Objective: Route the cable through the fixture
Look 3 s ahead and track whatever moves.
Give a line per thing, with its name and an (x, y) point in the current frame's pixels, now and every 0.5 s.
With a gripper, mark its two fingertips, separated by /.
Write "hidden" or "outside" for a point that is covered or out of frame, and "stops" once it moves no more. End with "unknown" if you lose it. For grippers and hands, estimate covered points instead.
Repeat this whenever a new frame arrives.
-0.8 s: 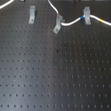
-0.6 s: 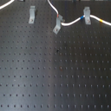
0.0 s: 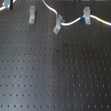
white cable with colored bands: (57, 17) (57, 16) (56, 16) (55, 17) (55, 17) (55, 17) (54, 18)
robot gripper: outside outside outside (26, 1)/(27, 0) (25, 5)/(26, 4) (24, 5)/(25, 4) (23, 5)/(24, 3)

